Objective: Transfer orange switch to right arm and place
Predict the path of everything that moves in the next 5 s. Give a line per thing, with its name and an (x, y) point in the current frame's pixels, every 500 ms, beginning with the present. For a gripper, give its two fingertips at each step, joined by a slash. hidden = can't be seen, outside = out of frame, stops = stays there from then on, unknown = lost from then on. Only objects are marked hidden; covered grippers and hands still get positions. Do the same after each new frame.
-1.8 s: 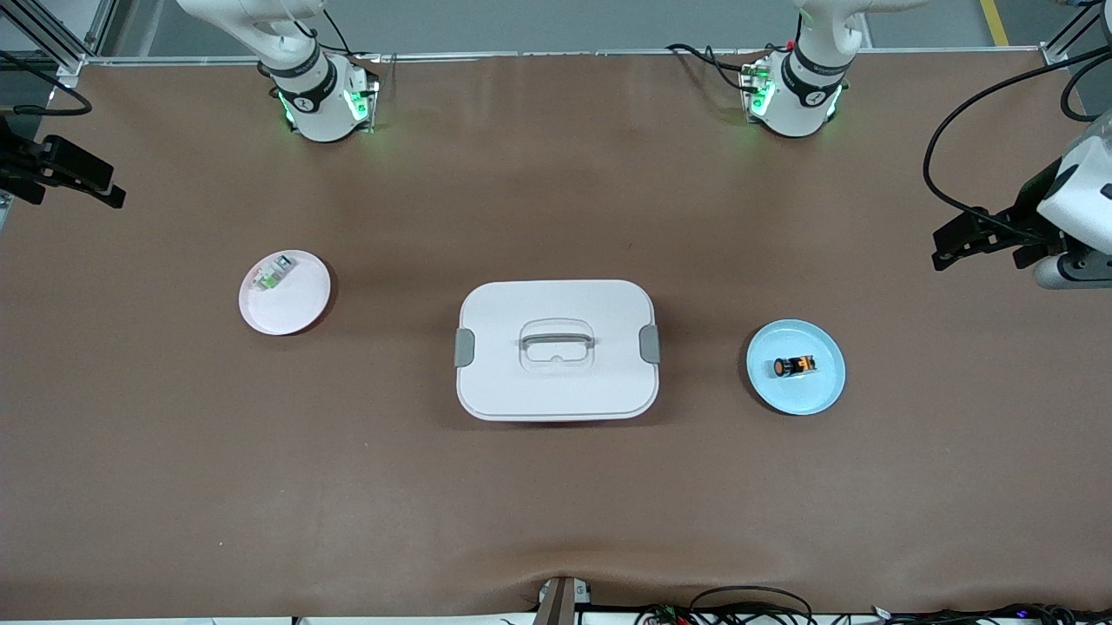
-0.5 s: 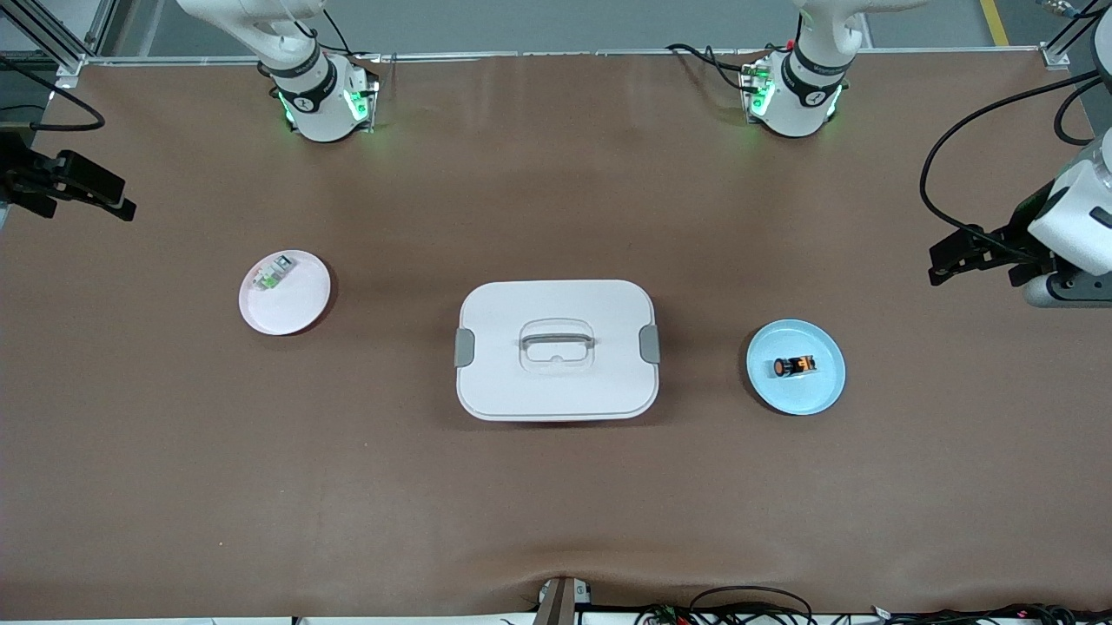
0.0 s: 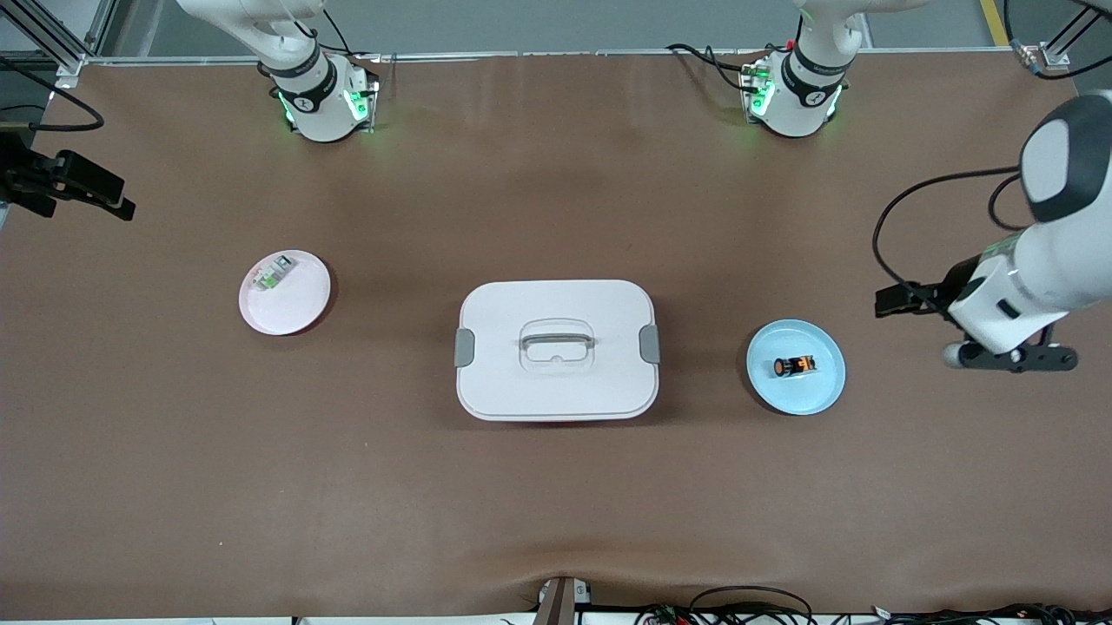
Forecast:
orange and black switch: (794, 366) (794, 366) (794, 366) (794, 366) (794, 366) (794, 366) (794, 366) (794, 366) (794, 366) (795, 365) (810, 322)
robot's left gripper: (882, 310)/(944, 312) (834, 337)/(889, 339) (805, 332)/(854, 332) (793, 360)/(839, 357) (780, 368)/(823, 364) (773, 362)/(816, 358) (772, 362)/(814, 358) (775, 366)/(817, 362) (777, 369)/(809, 365) (776, 373)/(808, 366) (804, 334)/(841, 327)
robot's right gripper: (56, 210)/(130, 213) (53, 210)/(126, 213) (50, 214)/(124, 217) (49, 217)/(123, 220) (48, 218)/(122, 220) (15, 218)/(91, 217) (20, 218)/(96, 216) (14, 216)/(93, 215) (30, 215)/(107, 216) stops

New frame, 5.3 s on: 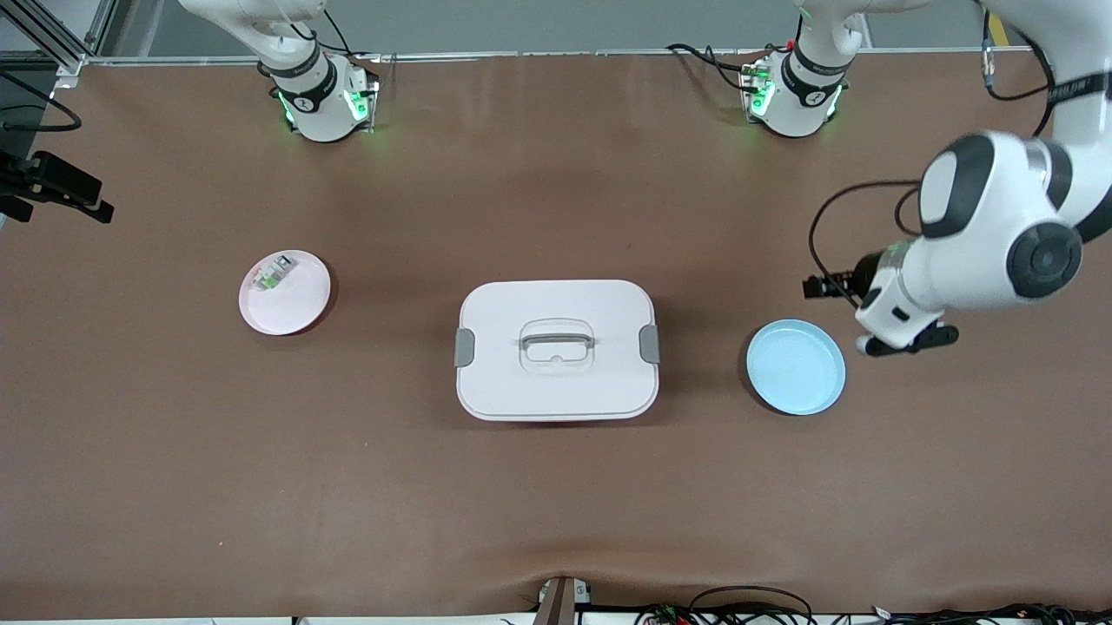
orange and black switch: (822, 286) (748, 205) (672, 154) (596, 149) (521, 154) (462, 163) (444, 171) (441, 172) (441, 172) (439, 174) (434, 179)
robot's left gripper: (808, 288)/(847, 281) (735, 209)/(778, 198) (649, 156)/(687, 136) (586, 180)/(608, 143) (505, 188)/(515, 143) (452, 197)/(459, 151) (432, 201)/(440, 157) stops
robot's right gripper: (32, 215)/(108, 216) (33, 212)/(107, 216) (29, 216)/(104, 219) (55, 222)/(122, 221) (132, 245)/(182, 233) (249, 220)/(286, 199) (332, 203)/(372, 186) (387, 206)/(429, 193) (414, 192)/(457, 180) (424, 189)/(465, 178) (441, 186)/(461, 181)

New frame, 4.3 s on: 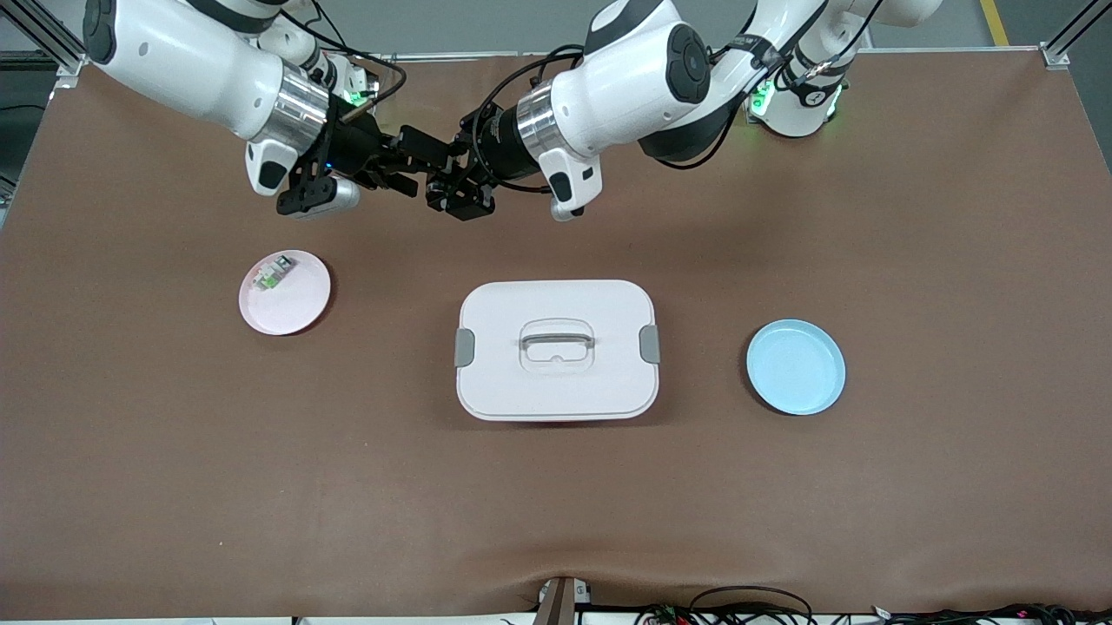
orange and black switch: (441, 172) (436, 177) (431, 183) (420, 189) (348, 208) (295, 226) (269, 254) (266, 260) (270, 272) (271, 283) (275, 291)
robot's left gripper: (432, 204)/(439, 160) (430, 203)/(438, 159) (430, 203)/(438, 159) (435, 214)/(445, 156) (480, 223)/(510, 181) (629, 230)/(676, 197) (850, 226)/(900, 199) (964, 233)/(1017, 218) (966, 240)/(1025, 225) (969, 241)/(1039, 230) (995, 227)/(1068, 217)
robot's right gripper: (420, 190)/(463, 178) (441, 187)/(462, 181) (441, 186)/(461, 181) (424, 191)/(446, 181) (320, 226)/(339, 205) (284, 240)/(299, 217) (262, 268)/(274, 247) (259, 275)/(270, 256) (263, 287)/(274, 269) (265, 298)/(275, 280) (269, 306)/(278, 289)

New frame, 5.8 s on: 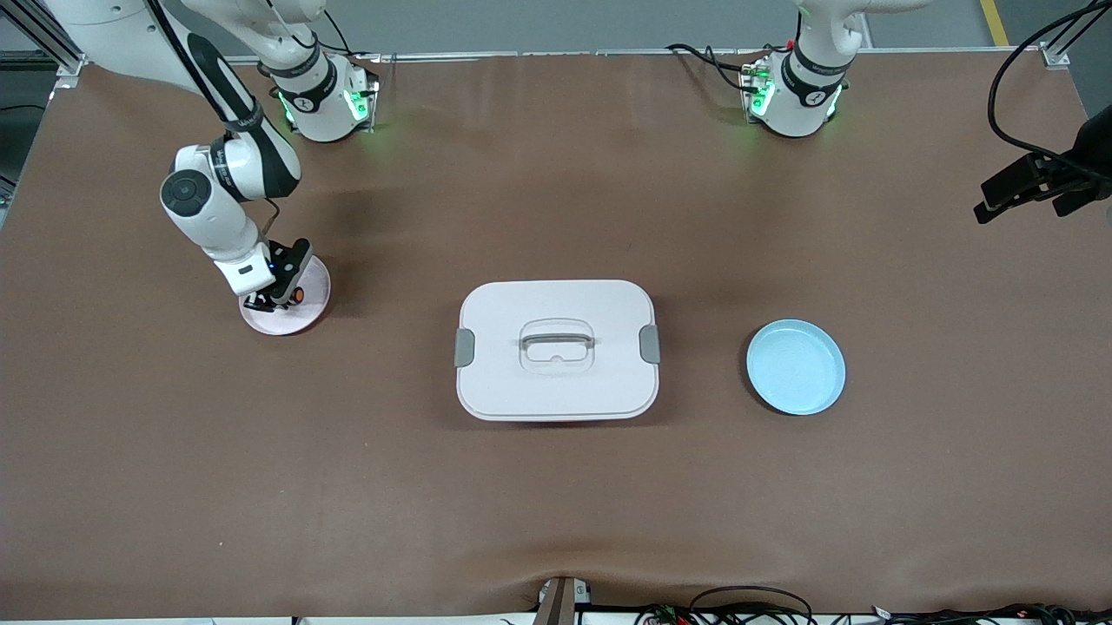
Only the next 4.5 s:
robot's right gripper: (280, 307)/(289, 291) (278, 315)/(298, 281) (223, 297)/(250, 257) (165, 262)/(207, 224) (88, 230)/(149, 213) outside/(61, 199) outside/(67, 192) (32, 197)/(103, 191) (20, 194)/(95, 188) (8, 181)/(84, 176)

